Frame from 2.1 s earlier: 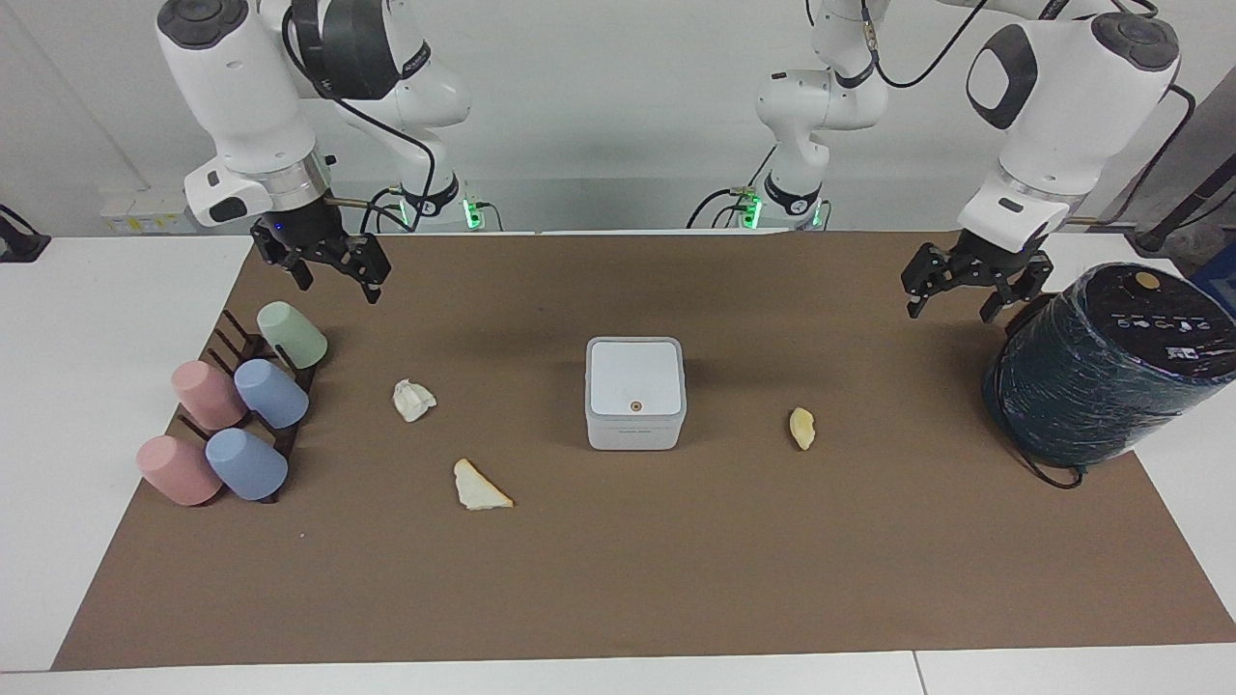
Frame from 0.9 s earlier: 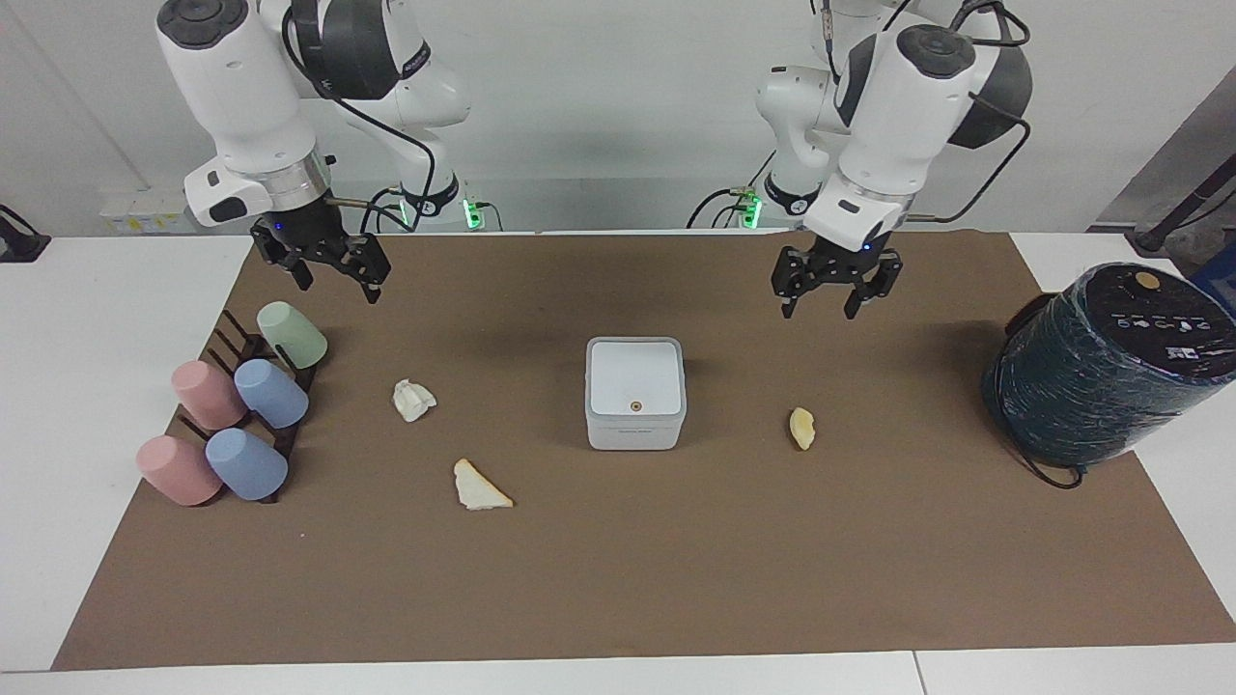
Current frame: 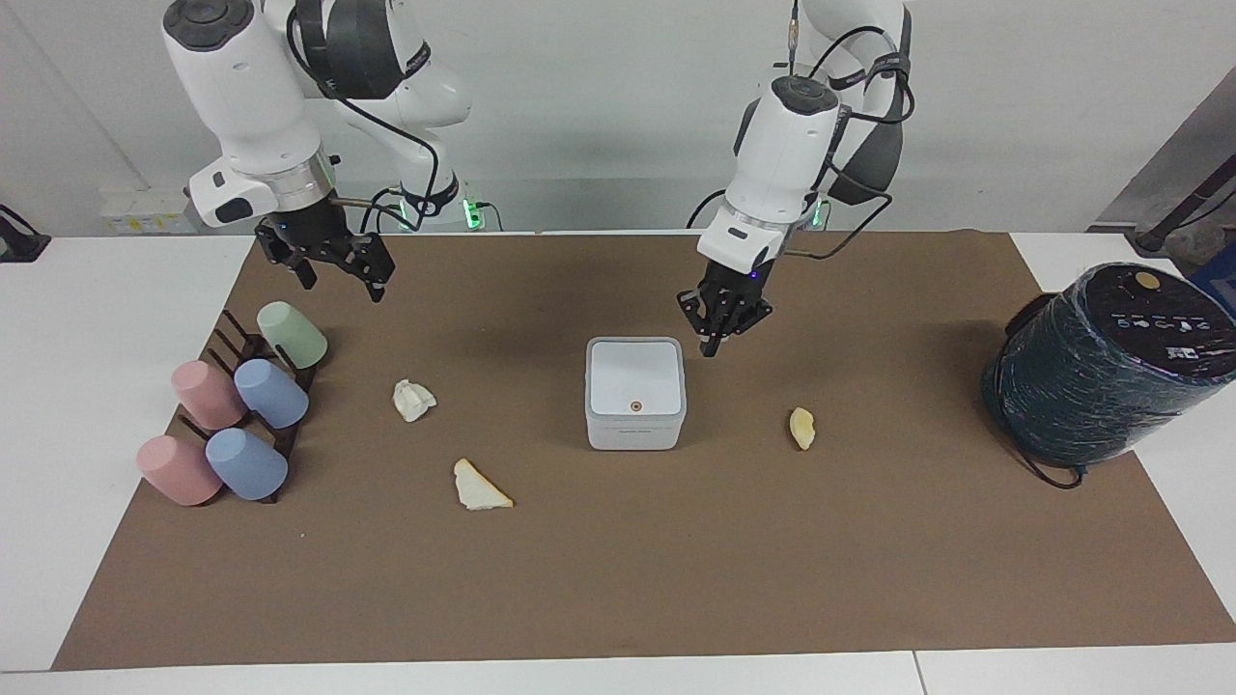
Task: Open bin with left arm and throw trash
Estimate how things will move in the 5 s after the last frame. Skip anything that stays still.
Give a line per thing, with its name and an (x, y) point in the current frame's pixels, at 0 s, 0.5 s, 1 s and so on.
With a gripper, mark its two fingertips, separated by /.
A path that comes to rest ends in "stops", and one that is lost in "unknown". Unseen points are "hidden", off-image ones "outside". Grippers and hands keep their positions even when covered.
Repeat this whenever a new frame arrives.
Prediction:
crumpled white paper: (413, 400) (413, 400) (413, 400) (413, 400) (413, 400) (413, 400) (413, 400) (412, 402) (461, 393) (552, 375) (620, 382)
robot's left gripper: (705, 354)/(709, 354) (677, 378)/(681, 379) (662, 393)/(663, 393) (645, 405)/(646, 405) (638, 409)/(640, 409) (657, 396)/(659, 396) (730, 386)/(732, 386) (782, 403)/(805, 399) (811, 418)/(864, 411) (808, 439)/(852, 434) (801, 454)/(836, 450)
robot's right gripper: (313, 285)/(376, 297) (311, 290)/(379, 291) (309, 291)/(377, 291) (306, 291)/(374, 292) (316, 334)/(379, 336) (353, 385)/(409, 385) (375, 400)/(418, 394) (405, 397)/(407, 397) (434, 390)/(435, 390) (546, 370)/(547, 370) (617, 375)/(621, 375)

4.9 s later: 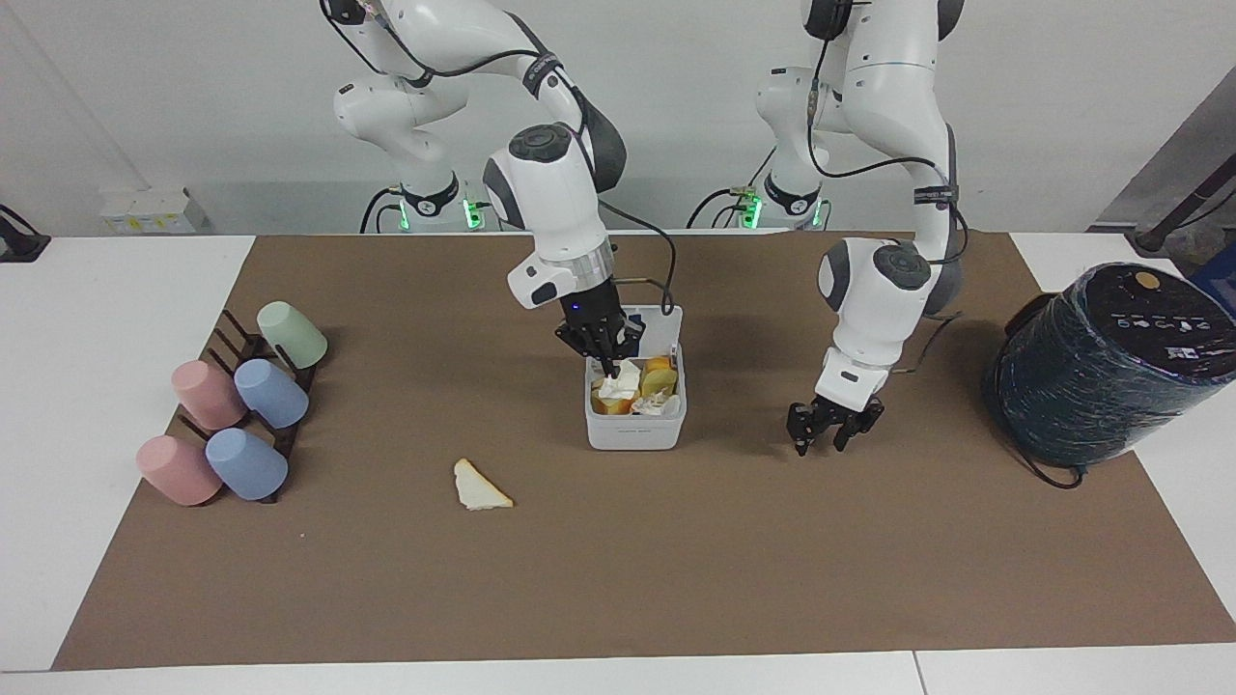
triangular bread piece: (479, 488) (479, 488) (479, 488) (479, 488) (479, 489) (490, 492) (501, 461) (515, 437) (530, 429) (594, 400) (623, 387)
robot's left gripper: (801, 454)/(838, 449) (801, 450)/(827, 447) (806, 449)/(818, 448) (810, 450)/(812, 450) (775, 432)/(776, 432) (675, 395)/(676, 395) (646, 389)/(682, 388) (638, 385)/(690, 384) (672, 399)/(722, 393) (829, 414)/(881, 409) (906, 385)/(961, 385)
robot's right gripper: (611, 376)/(614, 377) (600, 369)/(639, 372) (512, 416)/(562, 408) (446, 471)/(489, 447) (454, 490)/(485, 467) (469, 479)/(478, 473) (481, 441)/(486, 438) (498, 414)/(504, 412) (517, 408)/(522, 406) (598, 372)/(604, 371) (610, 361)/(627, 355)

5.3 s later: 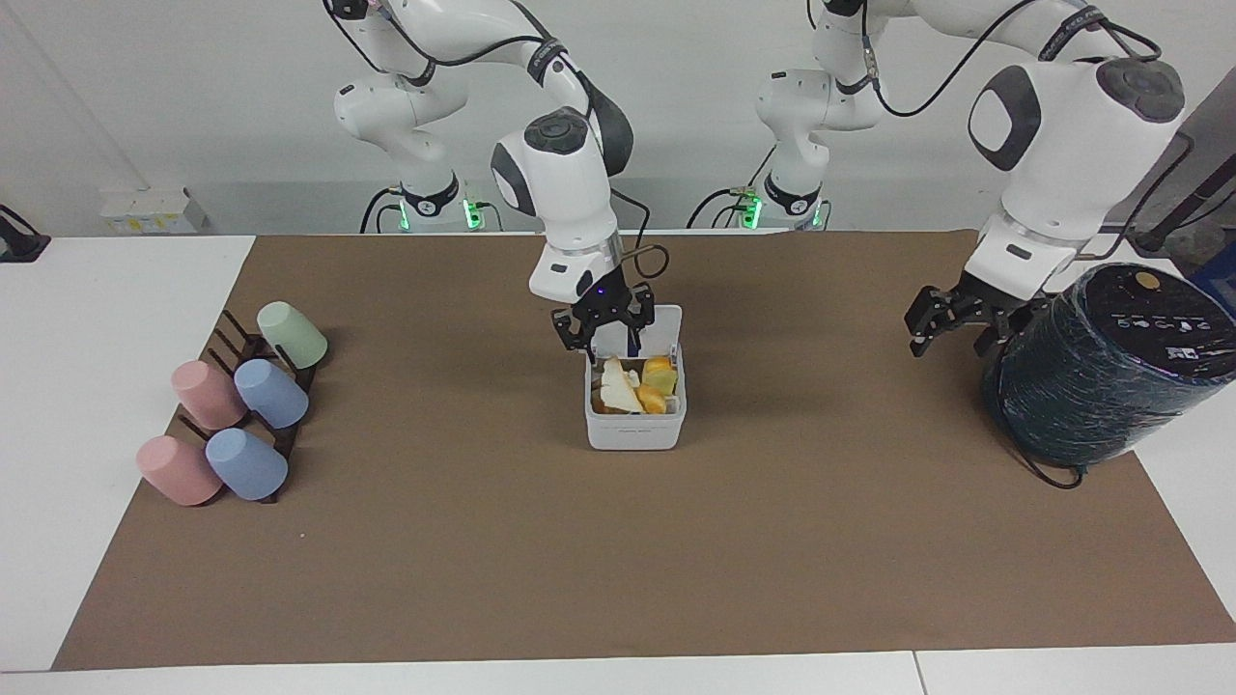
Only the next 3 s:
robot's left gripper: (920, 350)/(980, 350) (925, 329)/(990, 328) stops
robot's right gripper: (594, 362)/(635, 349) (516, 372)/(577, 361) (365, 357)/(429, 361) (285, 310)/(348, 321) (292, 283)/(354, 296) stops

